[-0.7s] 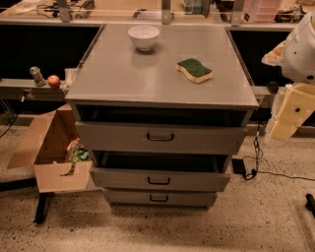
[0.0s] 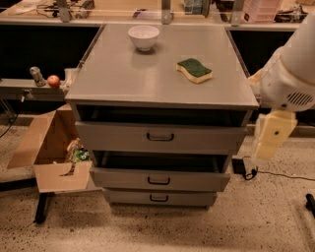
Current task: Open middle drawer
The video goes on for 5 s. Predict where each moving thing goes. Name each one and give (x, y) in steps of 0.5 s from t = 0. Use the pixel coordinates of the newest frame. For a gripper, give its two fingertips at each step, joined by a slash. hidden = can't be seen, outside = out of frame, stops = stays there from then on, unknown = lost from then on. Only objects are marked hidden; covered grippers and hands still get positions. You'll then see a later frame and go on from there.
robot gripper: (248, 81)/(258, 162) (233, 114)/(243, 188) (218, 148)/(229, 214) (208, 171)/(219, 231) (207, 171)/(217, 230) (205, 172)/(215, 227) (202, 171)/(212, 221) (199, 170)/(208, 216) (196, 170)/(202, 211) (194, 171)/(197, 203) (193, 176)/(193, 190)

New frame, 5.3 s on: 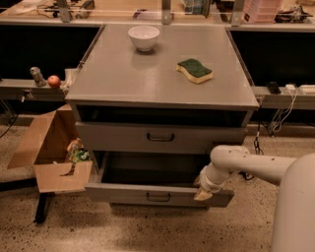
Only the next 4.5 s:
gray drawer with black handle: (159, 182) (159, 183) (159, 183) (159, 183) (159, 184) (159, 184) (159, 186) (159, 187) (159, 189) (159, 192)
robot gripper: (194, 184)/(195, 198) (195, 185)/(195, 200) (195, 185)/(195, 200) (196, 184)/(201, 213) (195, 184)/(203, 223) (193, 186)/(204, 231) (192, 191)/(200, 234) (192, 193)/(196, 223) (191, 198)/(194, 221) (190, 202)/(193, 221)

